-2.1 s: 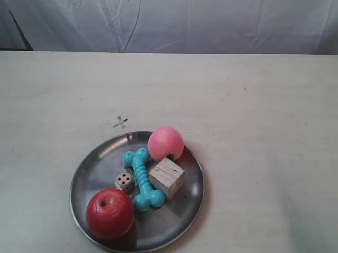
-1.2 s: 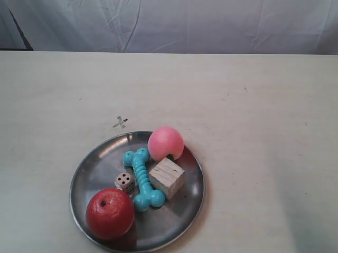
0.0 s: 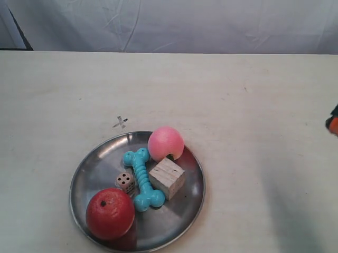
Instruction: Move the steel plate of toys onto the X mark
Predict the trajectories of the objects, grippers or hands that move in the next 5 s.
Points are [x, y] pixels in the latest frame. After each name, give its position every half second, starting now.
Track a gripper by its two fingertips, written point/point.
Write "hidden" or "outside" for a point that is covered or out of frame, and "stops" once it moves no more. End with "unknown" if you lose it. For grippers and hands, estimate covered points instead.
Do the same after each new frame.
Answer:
round steel plate of toys: [137, 191] [137, 191] [137, 191] [138, 191] [138, 191] [136, 191] [127, 172] [116, 149] [107, 128] [111, 129] [111, 129]
robot's left gripper: outside [56, 165]/[56, 165] [59, 186]/[70, 182] [69, 191]/[84, 186] [73, 188]/[88, 183] [77, 188]/[92, 182] [85, 180]/[87, 179] [74, 127]/[78, 127] [58, 129]/[62, 128] [63, 124]/[66, 123] [58, 124]/[69, 122]
robot's right gripper: [323, 128]/[323, 128] [254, 182]/[254, 182] [238, 179]/[251, 182] [230, 184]/[249, 191] [205, 188]/[220, 196] [184, 193]/[199, 198] [194, 191]/[197, 192] [178, 135]/[179, 136] [154, 128]/[155, 129] [159, 136]/[160, 136] [152, 132]/[166, 139]

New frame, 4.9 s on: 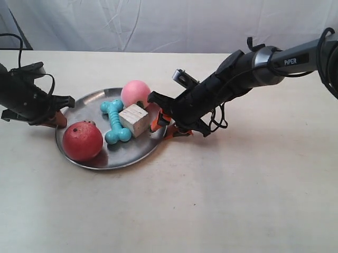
robot's left gripper: [61, 124]/[67, 123] [53, 117]/[66, 115] [38, 63]/[39, 63] outside outside outside outside outside outside outside outside
robot's right gripper: [152, 131]/[165, 139] [160, 132]/[174, 138] [190, 91]/[190, 91] [300, 40]/[301, 40] [301, 78]/[302, 78] outside outside stops

